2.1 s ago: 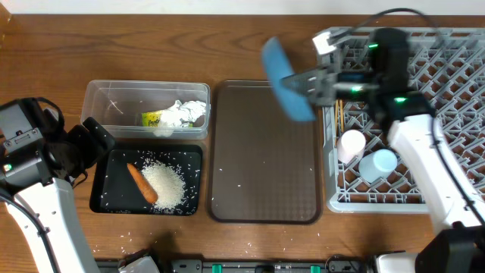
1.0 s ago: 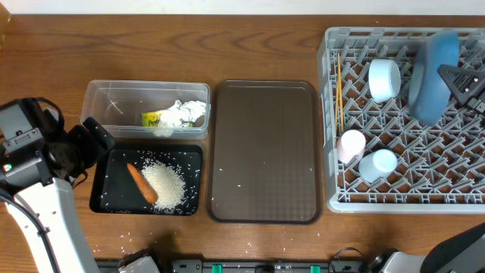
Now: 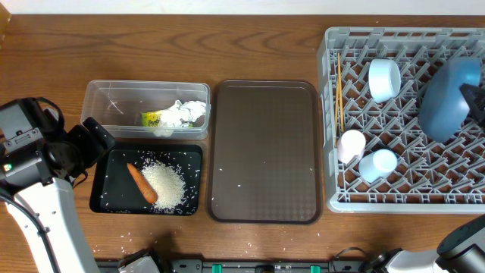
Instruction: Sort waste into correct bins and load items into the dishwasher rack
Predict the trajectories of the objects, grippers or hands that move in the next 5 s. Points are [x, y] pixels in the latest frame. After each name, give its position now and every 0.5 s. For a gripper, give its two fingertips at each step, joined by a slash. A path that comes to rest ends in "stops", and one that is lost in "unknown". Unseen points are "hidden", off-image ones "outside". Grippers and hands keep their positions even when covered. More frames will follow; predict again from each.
blue plate: [450, 99] [458, 109] [458, 127] [457, 143] stops
robot's right gripper: [467, 86]/[467, 86] outside outside outside [459, 78]/[462, 98] [396, 76]/[430, 88] [368, 85]/[410, 87] [369, 89]/[412, 90] [369, 89]/[411, 90] [384, 81]/[433, 82] [393, 94]/[453, 91]

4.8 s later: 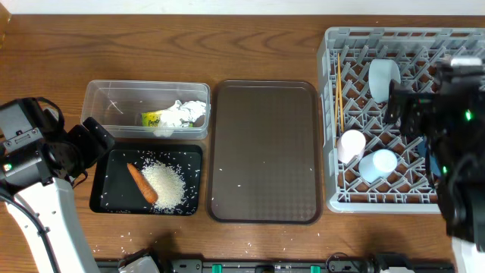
robot's right gripper: [391, 84]/[447, 84] [398, 129]/[462, 123] [376, 161]/[429, 155] [365, 153]/[411, 149] [359, 149]/[403, 145] [354, 150]/[396, 146] [345, 157]/[385, 154] [345, 157]/[385, 154] [347, 158]/[390, 153] [351, 157]/[393, 153] [368, 154]/[411, 156]

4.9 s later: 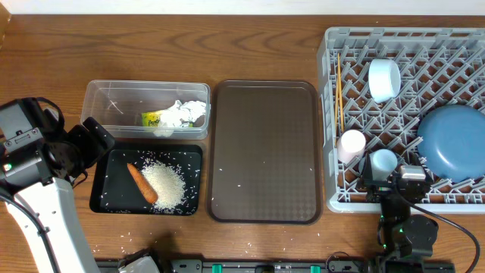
robot's left gripper: [77, 167]/[107, 136] [77, 167]/[107, 136] [77, 167]/[107, 136] [77, 167]/[107, 136] [81, 175]/[121, 150] [79, 208]/[127, 193] [105, 204]/[147, 190] [121, 179]/[154, 166] [123, 148]/[154, 144] [136, 152]/[165, 146] [146, 158]/[175, 152]

